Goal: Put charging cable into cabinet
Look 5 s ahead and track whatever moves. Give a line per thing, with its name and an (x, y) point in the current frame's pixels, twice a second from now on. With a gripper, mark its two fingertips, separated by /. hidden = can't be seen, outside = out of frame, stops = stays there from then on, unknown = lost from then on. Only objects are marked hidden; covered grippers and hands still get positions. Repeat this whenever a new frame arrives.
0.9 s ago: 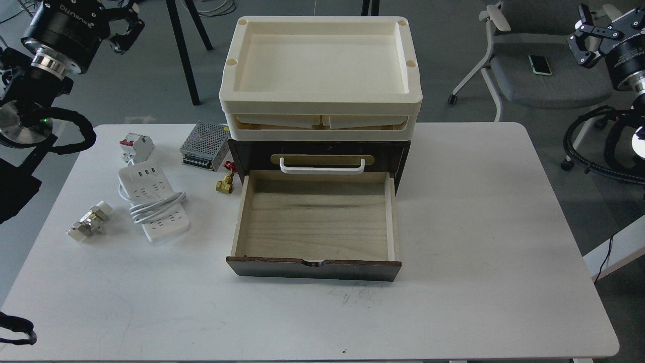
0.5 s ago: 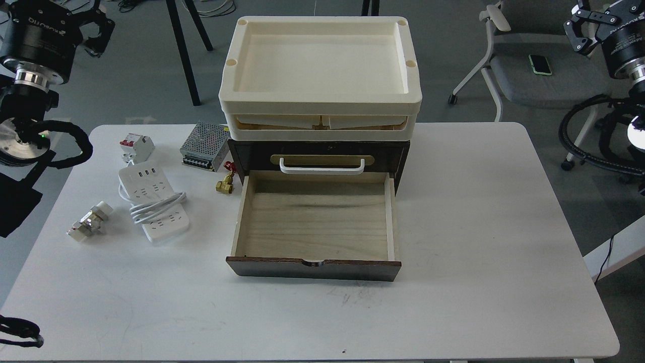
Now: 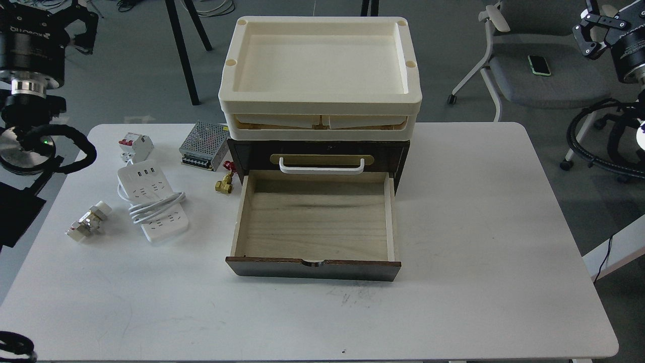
white power strip with cable: (153, 202) (154, 202) (154, 202) (154, 202) (154, 202) (154, 201) (162, 194) (206, 204) (288, 208) (296, 211) (297, 211)
robot's left gripper: outside (161, 4)/(171, 40) (187, 173)/(157, 148) (180, 198)/(154, 174) (178, 202)/(162, 186) (167, 199)/(164, 196) (167, 178)/(167, 178) (192, 182)/(191, 182) (294, 192)/(293, 192) (282, 194)/(282, 194) (298, 191)/(288, 195)
robot's right gripper: outside outside/(629, 15) outside/(632, 22) outside/(635, 29) outside/(634, 35) outside/(633, 44) outside/(640, 47) outside outside outside outside

